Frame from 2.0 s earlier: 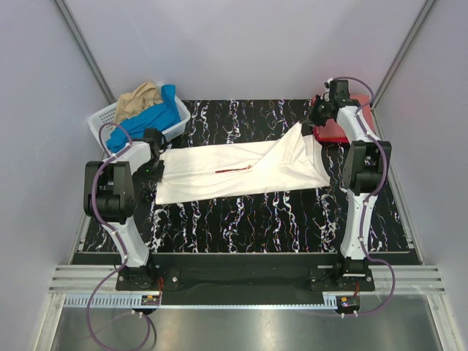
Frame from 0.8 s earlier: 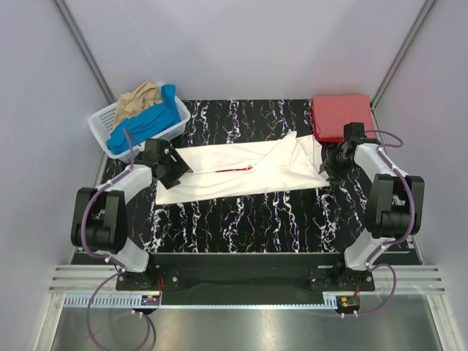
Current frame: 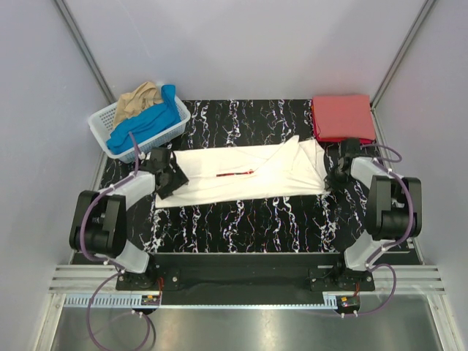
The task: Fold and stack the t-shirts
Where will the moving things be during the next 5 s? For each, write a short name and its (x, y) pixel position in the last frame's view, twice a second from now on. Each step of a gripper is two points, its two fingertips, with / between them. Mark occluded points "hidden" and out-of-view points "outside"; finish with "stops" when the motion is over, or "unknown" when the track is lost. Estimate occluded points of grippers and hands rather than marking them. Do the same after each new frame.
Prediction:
robot's left gripper: (172, 193)/(185, 183) (168, 195)/(184, 186) (245, 160)/(259, 161) (284, 171)/(293, 178) (292, 169)/(299, 179) (293, 172)/(300, 182) (296, 177)/(296, 177) (293, 167)/(293, 167) (283, 160)/(283, 160) (281, 165)/(281, 165) (278, 176)/(278, 176)
robot's right gripper: (328, 189)/(328, 189) (331, 204)/(335, 208) (326, 137)/(332, 143) (312, 141)/(317, 146) (307, 145)/(313, 150) (307, 150)/(307, 151) (307, 151)/(307, 151) (304, 140)/(304, 140) (301, 136)/(301, 136) (306, 146)/(306, 146) (309, 168)/(309, 168)

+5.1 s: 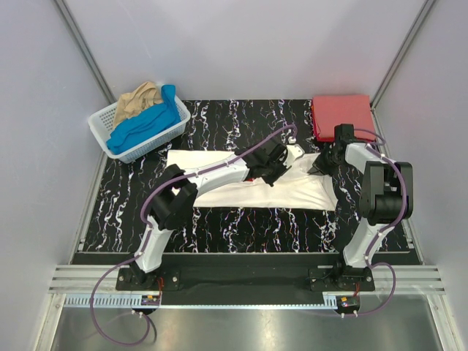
white t-shirt: (247, 181) (247, 181) (247, 181) (247, 181) (247, 181) (247, 181) (247, 181) (242, 186) (234, 198) (229, 191) (235, 185)
robot's left gripper: (277, 179)/(277, 179) (277, 180)/(277, 180) (269, 183)/(272, 187) (261, 166)/(266, 168) (258, 171)/(258, 171) (245, 162)/(254, 165) (209, 181)/(218, 181) (197, 193)/(207, 190) (183, 203)/(195, 196) (178, 176)/(194, 172) (203, 210)/(213, 209)
robot's right gripper: (309, 173)/(309, 173) (313, 178)/(313, 178) (315, 178)/(316, 178) (304, 170)/(305, 170) (306, 172)/(306, 173) (310, 163)/(310, 163) (313, 185)/(313, 185) (317, 175)/(318, 175) (304, 182)/(305, 183) (298, 153)/(299, 154) (285, 121)/(286, 121)

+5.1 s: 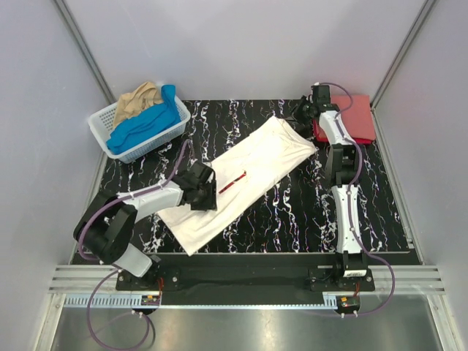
white t-shirt: (236, 184) (241, 187) (240, 188) (240, 184) (247, 177) (253, 179) (254, 180) stops
robot's left gripper: (207, 209)/(217, 209) (215, 217)/(226, 216) (216, 210)/(228, 209) (216, 204)/(228, 206) (234, 225)/(244, 229) (258, 231)/(268, 235) (223, 192)/(235, 192) (205, 221)/(215, 220) (220, 232)/(228, 232) (219, 238)/(229, 238) (220, 244)/(226, 244)
robot's right gripper: (285, 119)/(285, 120) (298, 124)/(304, 128) (306, 153)/(310, 156) (304, 139)/(304, 139) (292, 117)/(295, 119) (301, 139)/(305, 143) (267, 186)/(269, 187) (258, 208)/(258, 208) (254, 220)/(254, 220) (256, 220)/(260, 220) (282, 247)/(290, 251)

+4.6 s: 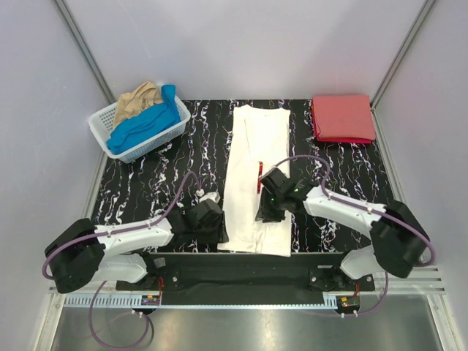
white t-shirt: (257, 181) (257, 181) (257, 181) (258, 176) (260, 162) (260, 152) (260, 147) stops
robot's left gripper: (217, 239)/(228, 239) (221, 244)/(225, 244) (223, 245)/(223, 245) (231, 236)/(231, 236) (235, 191)/(235, 191) (236, 155)/(236, 155) (234, 146)/(234, 146) (220, 142)/(228, 140) (234, 148)/(239, 147) (227, 143)/(233, 141) (242, 160)/(249, 159)
robot's right gripper: (257, 219)/(263, 221) (282, 247)/(291, 252) (284, 249)/(292, 253) (285, 233)/(285, 233) (288, 192)/(288, 192) (287, 157)/(287, 157) (286, 141)/(286, 141) (287, 137)/(292, 138) (284, 144)/(286, 145) (285, 139)/(288, 140) (286, 170)/(287, 170)

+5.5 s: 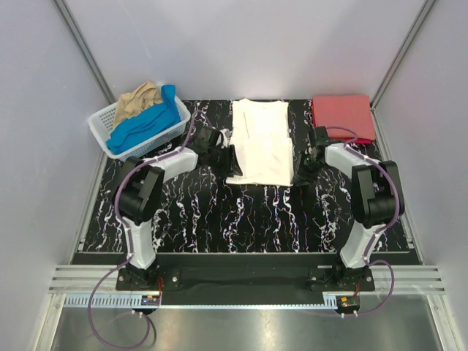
white t-shirt: (260, 143) (260, 143) (260, 143) (260, 145) (260, 156) (261, 176) (261, 175) (258, 163) (255, 155) stops
robot's left gripper: (234, 175)/(242, 174) (219, 187)/(228, 184) (224, 184)/(231, 182) (229, 182)/(229, 182) (227, 194)/(227, 194) (229, 211)/(229, 211) (228, 185)/(228, 185) (220, 139)/(220, 139) (214, 133)/(218, 131) (231, 148)/(235, 147) (229, 156)/(233, 155)
robot's right gripper: (292, 183)/(296, 184) (287, 185)/(296, 192) (286, 182)/(290, 185) (288, 185)/(288, 185) (295, 194)/(295, 194) (305, 208)/(305, 208) (305, 184)/(305, 184) (286, 132)/(286, 132) (285, 130)/(291, 133) (283, 152)/(289, 156) (286, 171)/(286, 171)

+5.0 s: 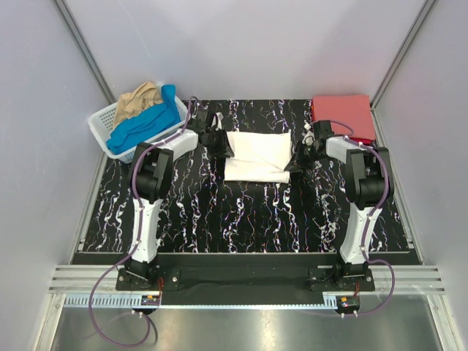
robot's left gripper: (229, 156)/(233, 155) (229, 144)/(235, 143) (238, 168)/(244, 166) (233, 159)/(241, 157) (230, 164)/(238, 163) (227, 153)/(235, 152) (235, 146)/(242, 145) (234, 141)/(240, 140) (222, 131)/(229, 130) (224, 153)/(232, 153) (225, 152)/(233, 152)
robot's right gripper: (286, 171)/(286, 171) (283, 168)/(290, 172) (288, 180)/(288, 180) (289, 171)/(297, 175) (290, 176)/(293, 177) (289, 171)/(297, 175) (291, 150)/(295, 152) (289, 144)/(290, 145) (289, 138)/(297, 144) (284, 139)/(292, 143) (288, 139)/(288, 139)

